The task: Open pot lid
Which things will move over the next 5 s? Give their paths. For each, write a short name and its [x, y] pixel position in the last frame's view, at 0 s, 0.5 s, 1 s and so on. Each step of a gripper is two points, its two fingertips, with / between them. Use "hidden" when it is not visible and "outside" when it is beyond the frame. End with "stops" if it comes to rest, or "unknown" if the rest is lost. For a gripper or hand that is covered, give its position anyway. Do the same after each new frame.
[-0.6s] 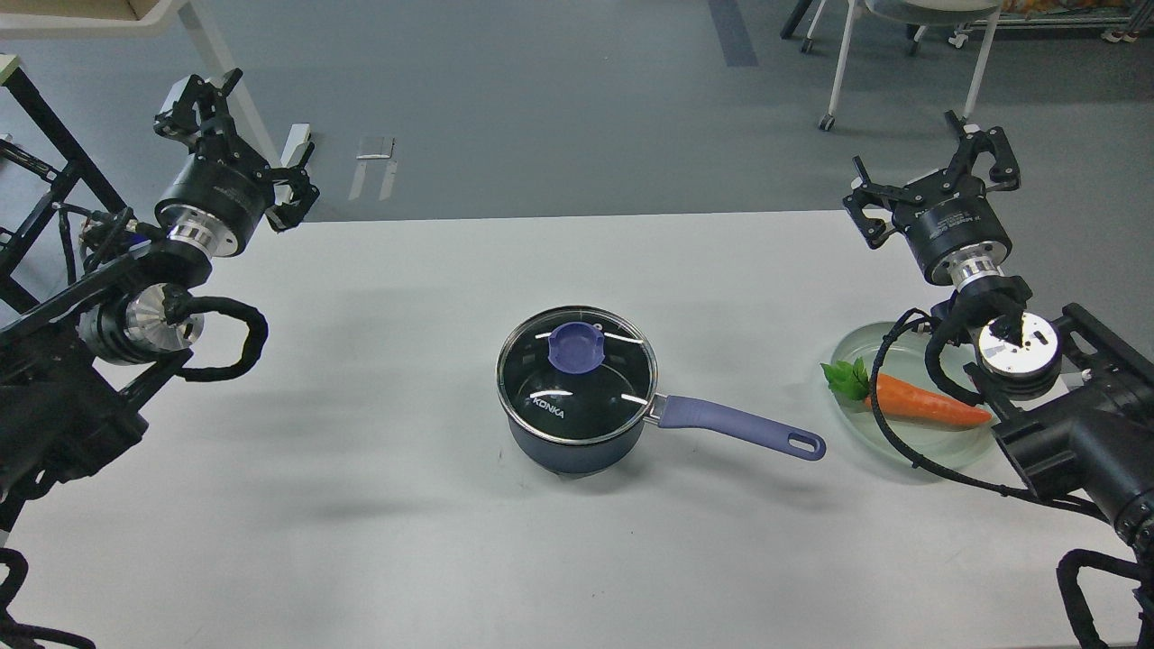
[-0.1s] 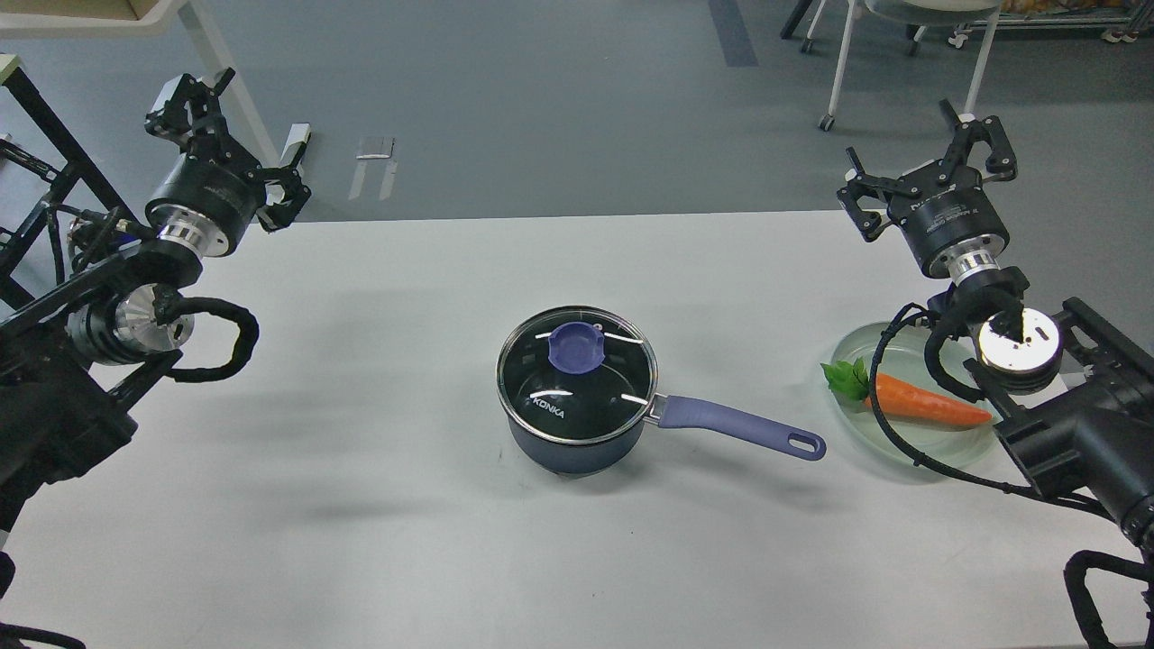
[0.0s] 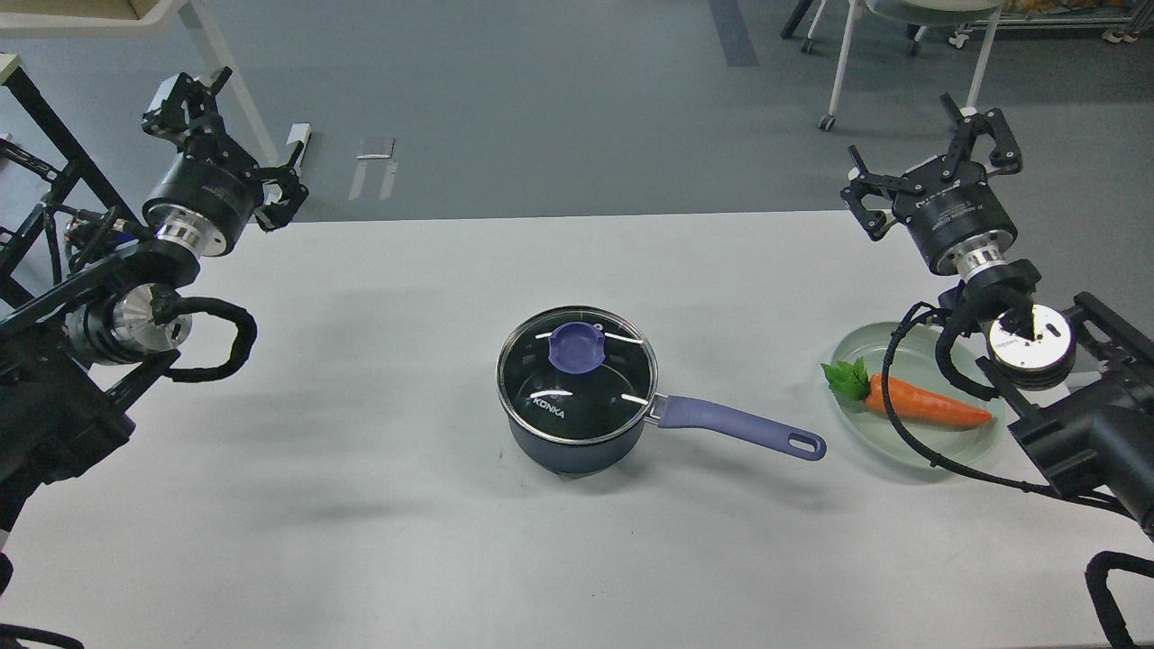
glass lid with purple knob: [577, 373] [577, 373] [577, 373] [577, 373] [577, 373] [579, 366] [575, 356] [563, 370] [560, 373] [551, 385] [538, 372]
blue saucepan with purple handle: [597, 398] [597, 398] [597, 398] [597, 398] [597, 398] [598, 392] [594, 383] [582, 397] [579, 400] [571, 411] [574, 412]
robot's left gripper: [219, 74]/[287, 141] [235, 105]/[292, 174] [265, 100]/[316, 172] [275, 94]/[322, 167] [275, 93]/[322, 167] [318, 80]/[354, 157] [518, 139]/[492, 173] [592, 364]/[552, 300] [602, 381]/[565, 311] [586, 380]/[551, 320] [578, 374]/[561, 343]
robot's right gripper: [942, 95]/[858, 144] [929, 32]/[893, 118] [718, 286]/[768, 263] [732, 452]/[764, 397] [732, 445]/[755, 407] [735, 434]/[745, 417] [724, 438]/[733, 422] [720, 449]/[729, 433] [713, 457]/[722, 441] stops

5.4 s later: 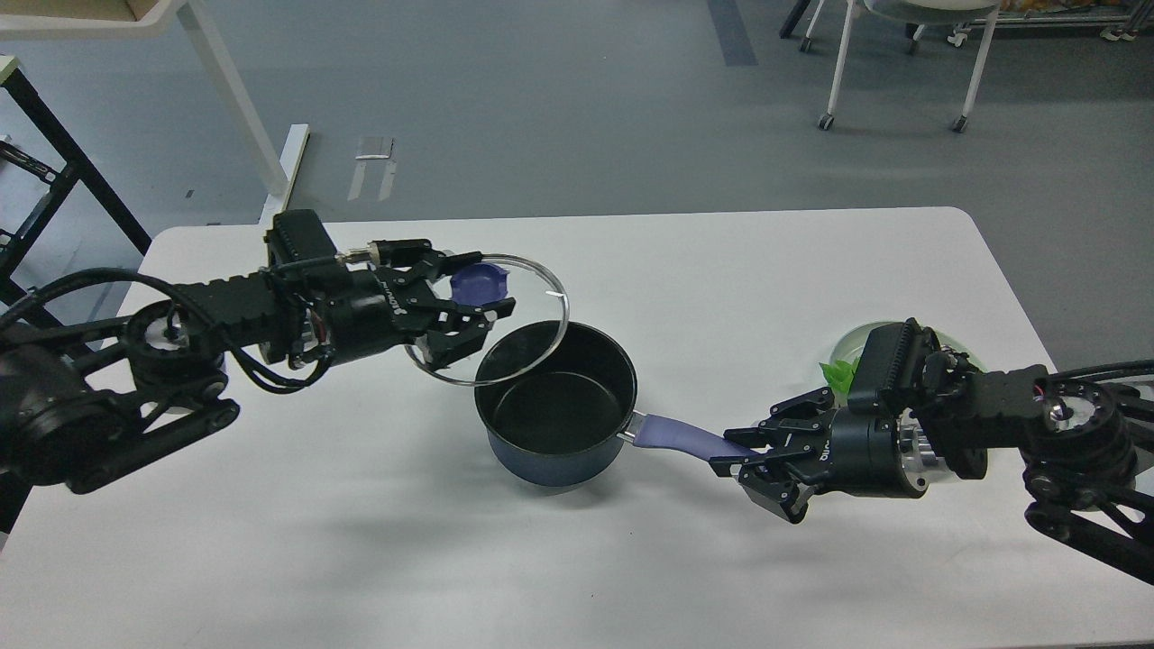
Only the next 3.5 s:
glass lid with purple knob: [485, 319] [336, 366] [248, 435] stops
robot's left gripper: [507, 297]/[487, 269] [271, 385]/[248, 361] [253, 420]/[224, 395] [261, 416]/[209, 375] [179, 137]/[126, 159] [148, 7]/[168, 84] [188, 85]/[243, 154] [246, 104]/[310, 165]
robot's right gripper: [717, 463]/[725, 446] [711, 463]/[719, 446] [711, 466]/[720, 449] [707, 485]/[733, 431] [689, 372]/[729, 322] outside/[866, 60] [984, 29]/[897, 91] [931, 114]/[845, 150]

